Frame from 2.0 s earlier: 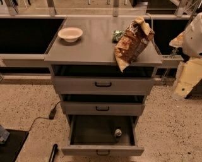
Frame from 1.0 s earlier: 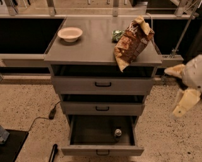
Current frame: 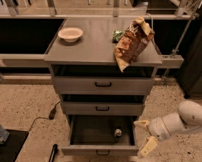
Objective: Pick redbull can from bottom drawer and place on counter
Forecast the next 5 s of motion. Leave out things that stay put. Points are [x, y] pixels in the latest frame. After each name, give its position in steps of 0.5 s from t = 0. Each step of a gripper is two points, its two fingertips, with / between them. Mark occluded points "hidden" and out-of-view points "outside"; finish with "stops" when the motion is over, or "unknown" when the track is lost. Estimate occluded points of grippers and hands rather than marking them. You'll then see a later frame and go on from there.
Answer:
robot gripper: [134, 123]/[140, 156] [134, 121]/[136, 153] [133, 116]/[124, 144] [135, 110]/[118, 134] [130, 113]/[110, 137] [122, 119]/[102, 144] [118, 124]/[96, 148] [120, 125]/[98, 146] [129, 125]/[104, 139] [130, 125]/[103, 137] [130, 126]/[103, 137]

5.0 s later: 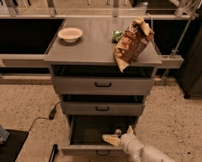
Red Bull can: [118, 134] [118, 134] [118, 134] [117, 133] [117, 132] [118, 131] [120, 130] [119, 129] stops
robot gripper: [130, 126]/[103, 137] [122, 134]/[98, 147] [120, 136]/[97, 150] [120, 135]/[99, 147] [119, 131]/[100, 140] [121, 131]/[103, 139] [122, 130]/[105, 138] [120, 131]/[103, 138] [119, 131]/[102, 137] [117, 132]/[102, 137] [113, 133]/[104, 136]

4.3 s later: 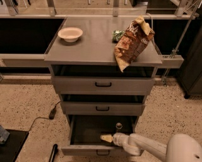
robot gripper: [118, 131]/[101, 137] [114, 132]/[103, 136] [111, 133]/[106, 136] [109, 134]/[107, 135] [109, 134]/[107, 135] [112, 133]/[104, 136] [116, 133]/[103, 137] [120, 133]/[102, 139] [125, 136]/[102, 143] [126, 138]/[103, 144] [127, 136]/[104, 143]

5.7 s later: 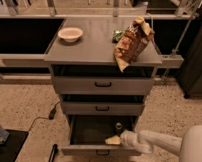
robot gripper: [125, 130]/[106, 141] [126, 129]/[107, 141] [130, 124]/[113, 137] [133, 120]/[119, 135] [132, 124]/[120, 139] [131, 127]/[121, 142] [131, 129]/[122, 143] [126, 127]/[120, 143] [123, 125]/[119, 143] [120, 122]/[118, 142] [120, 121]/[117, 141]

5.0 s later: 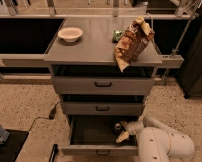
Red Bull can: [117, 128] [117, 128] [117, 128] [117, 128] [116, 129] [116, 129] [116, 129] [115, 131] [114, 133] [114, 132] [116, 129]
robot gripper: [120, 121]/[117, 141] [121, 121]/[115, 140] [121, 123]/[114, 142] [120, 124]/[114, 143] [120, 125]/[113, 144] [119, 126]/[112, 144] [118, 126]/[113, 144] [115, 129]/[111, 142] [112, 131]/[111, 138] [113, 129]/[112, 136] [116, 126]/[114, 133]

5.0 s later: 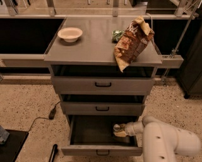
Red Bull can: [116, 129] [123, 123] [125, 120] [124, 119] [123, 116] [122, 114] [116, 106] [110, 80] [104, 50] [102, 24] [108, 10]
robot gripper: [116, 126]/[114, 133] [123, 119]/[120, 126] [125, 116]/[122, 124] [124, 113]/[121, 122] [122, 109]/[120, 121] [120, 107]/[119, 119] [114, 99]/[113, 112] [108, 72]/[106, 87] [103, 39]/[101, 59] [100, 12]/[100, 36] [104, 0]/[106, 22]

